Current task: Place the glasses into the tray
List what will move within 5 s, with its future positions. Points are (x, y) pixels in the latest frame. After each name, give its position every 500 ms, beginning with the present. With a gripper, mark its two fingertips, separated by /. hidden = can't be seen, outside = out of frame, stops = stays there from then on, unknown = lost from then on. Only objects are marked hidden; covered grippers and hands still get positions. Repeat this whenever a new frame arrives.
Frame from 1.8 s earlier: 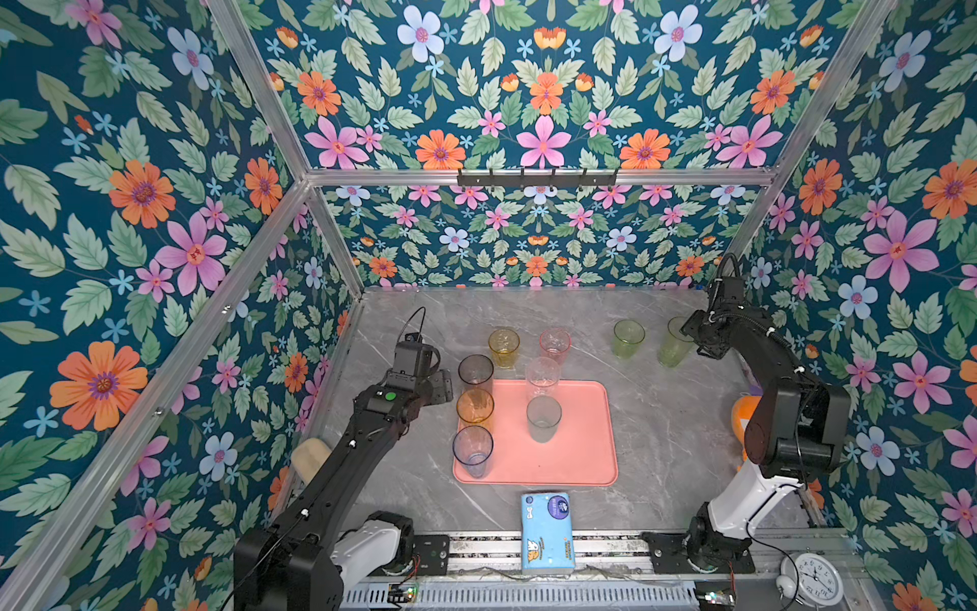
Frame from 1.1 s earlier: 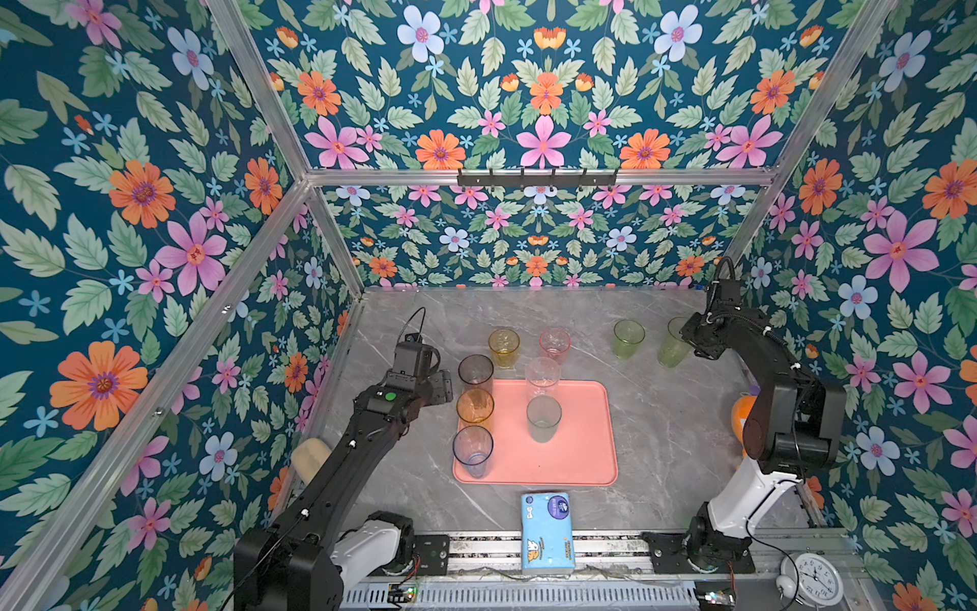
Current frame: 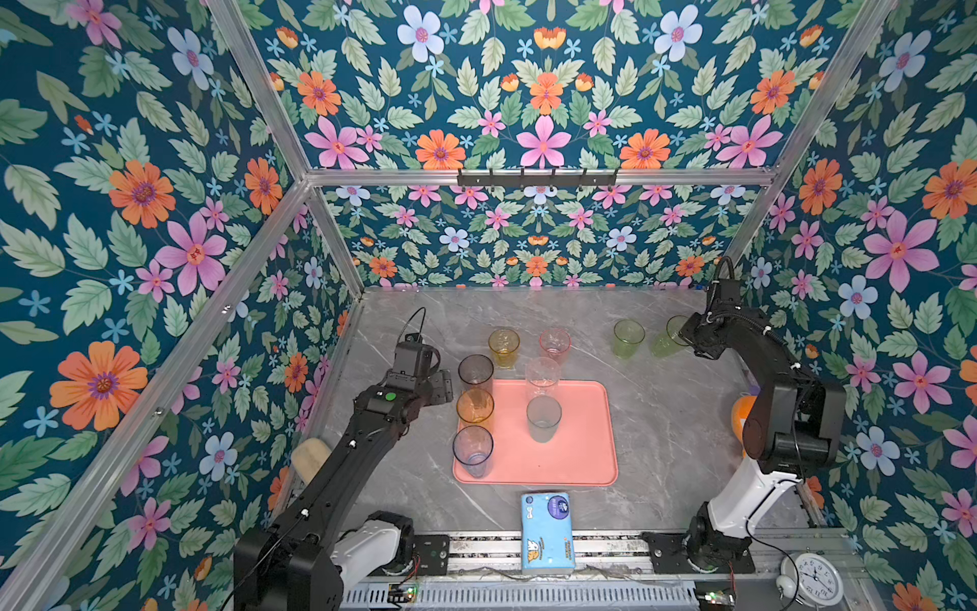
tall green glass: (672, 336) (678, 330) (684, 327) (677, 335) (665, 351) (640, 378) (615, 404) (594, 420) (577, 433) (566, 440) (556, 446)
right gripper: (681, 333)/(687, 338) (687, 328)/(693, 333) (694, 327)/(700, 331) (690, 334)/(696, 338) (678, 348)/(684, 352) (654, 375)/(660, 379) (630, 401)/(637, 404) (608, 417)/(614, 420) (591, 430)/(597, 432) (578, 438)/(584, 440) (565, 446)/(572, 447)

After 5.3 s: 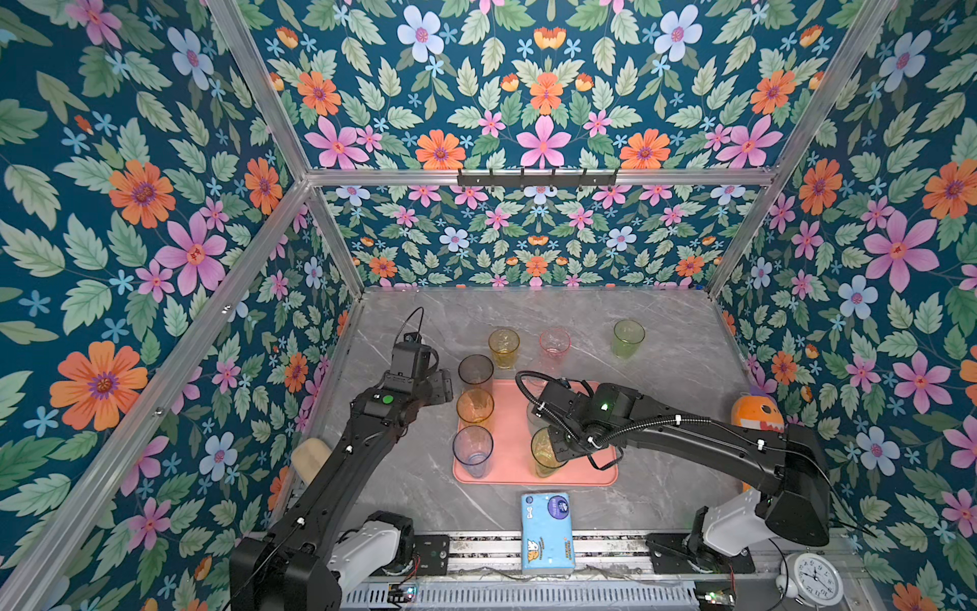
right gripper: (557, 451)/(563, 452) (552, 452)/(558, 454) (550, 452)/(558, 454) (551, 450)/(560, 452) (552, 446)/(563, 449) (569, 428)/(579, 432) (584, 398)/(595, 404) (585, 364)/(596, 370) (576, 335)/(586, 341) (558, 319)/(569, 325) (541, 316)/(552, 322)

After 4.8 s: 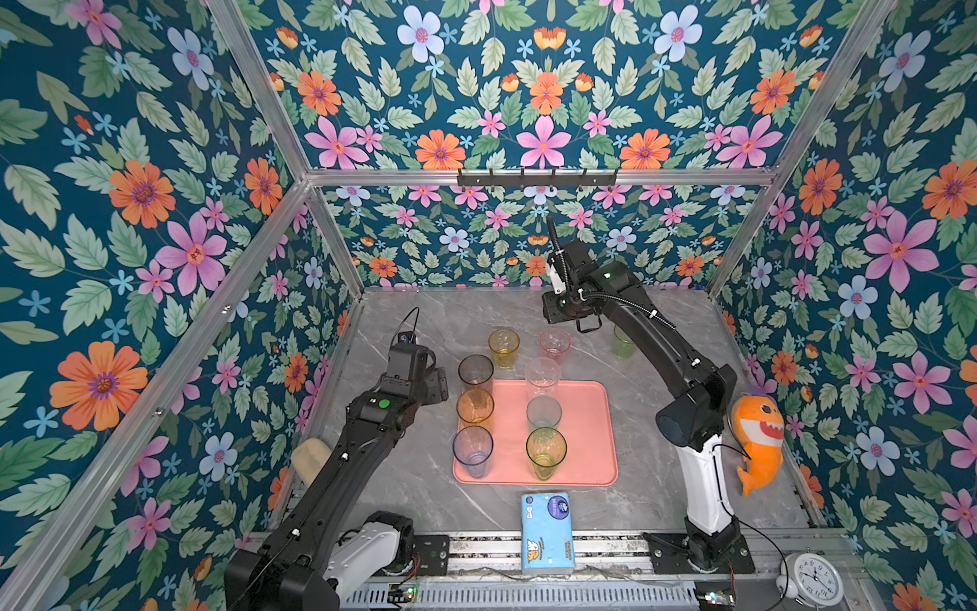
short yellow glass: (504, 347) (504, 347) (504, 347) (504, 347) (504, 347) (504, 347) (503, 346) (502, 345) (505, 333) (512, 320) (528, 312)
right gripper: (547, 313)/(557, 319) (533, 320)/(544, 326) (518, 327)/(529, 332) (510, 333)/(520, 338) (509, 336)/(520, 339) (509, 338)/(518, 341) (510, 339)/(516, 340) (510, 338)/(516, 339) (513, 327)/(519, 328) (522, 316)/(528, 317) (537, 309)/(543, 310)

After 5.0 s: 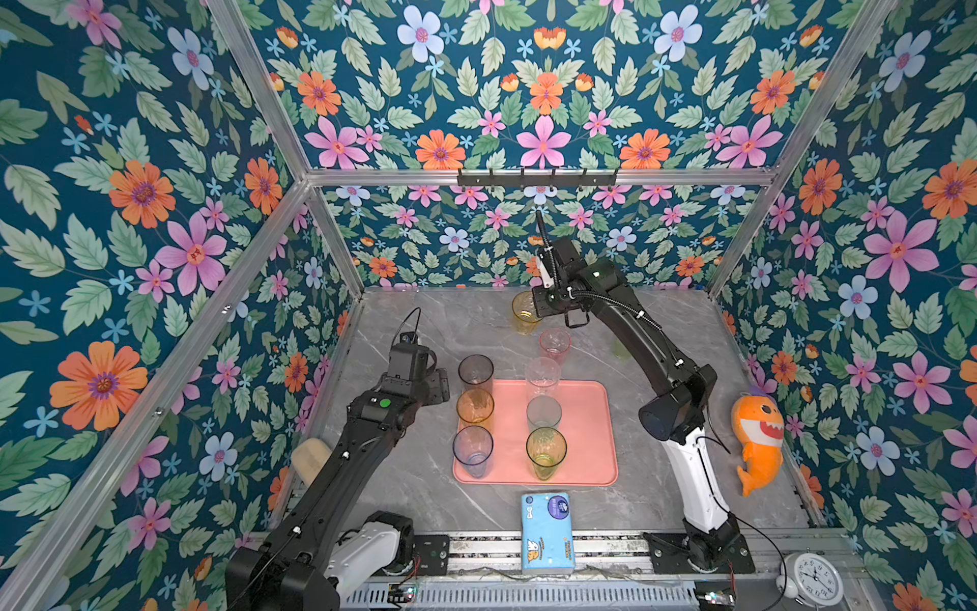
short yellow glass: (527, 312) (545, 315) (570, 327) (584, 347) (591, 369) (591, 387) stops
right gripper: (536, 309)/(542, 310) (554, 310)/(560, 312) (578, 323)/(584, 324) (592, 342)/(598, 344) (600, 366)/(606, 367) (600, 384)/(606, 386) (597, 386)/(603, 388) (595, 383)/(601, 385) (592, 380)/(600, 382) (591, 376)/(601, 379) (586, 352)/(597, 356)

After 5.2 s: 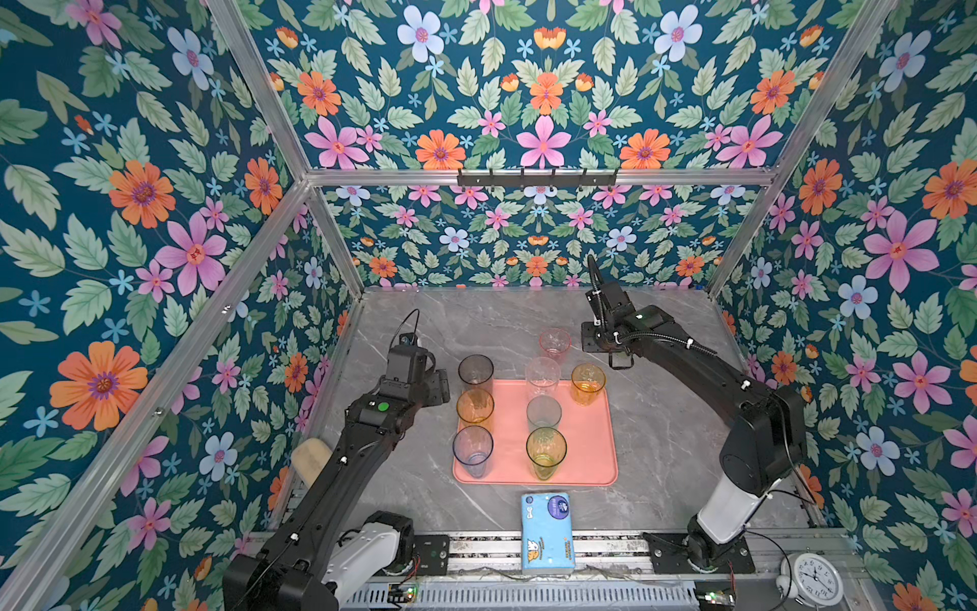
short pink glass: (554, 345) (554, 345) (554, 345) (554, 345) (554, 345) (554, 345) (554, 345) (556, 342) (564, 332) (580, 326) (599, 337)
right gripper: (585, 342)/(595, 347) (574, 334)/(585, 338) (566, 330)/(577, 334) (561, 333)/(572, 337) (559, 336)/(570, 339) (559, 338)/(568, 341) (560, 338)/(566, 340) (562, 335)/(568, 336) (570, 327)/(577, 329) (587, 323)/(593, 325) (608, 334)/(614, 336)

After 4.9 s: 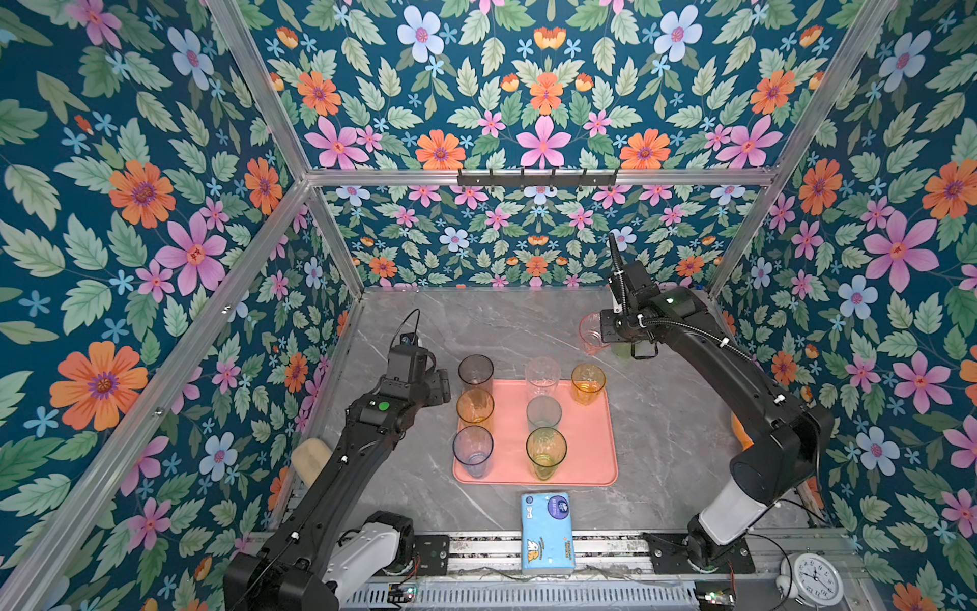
short pink glass: (595, 333) (611, 350) (611, 383) (602, 408) (597, 419) stops
right gripper: (603, 330)/(609, 331) (623, 347)/(629, 348) (627, 380)/(633, 382) (618, 404)/(624, 405) (611, 416)/(617, 418) (605, 417)/(611, 419) (602, 417)/(608, 419) (600, 417)/(606, 418) (598, 414)/(608, 417) (598, 411)/(610, 416) (603, 402)/(616, 406)

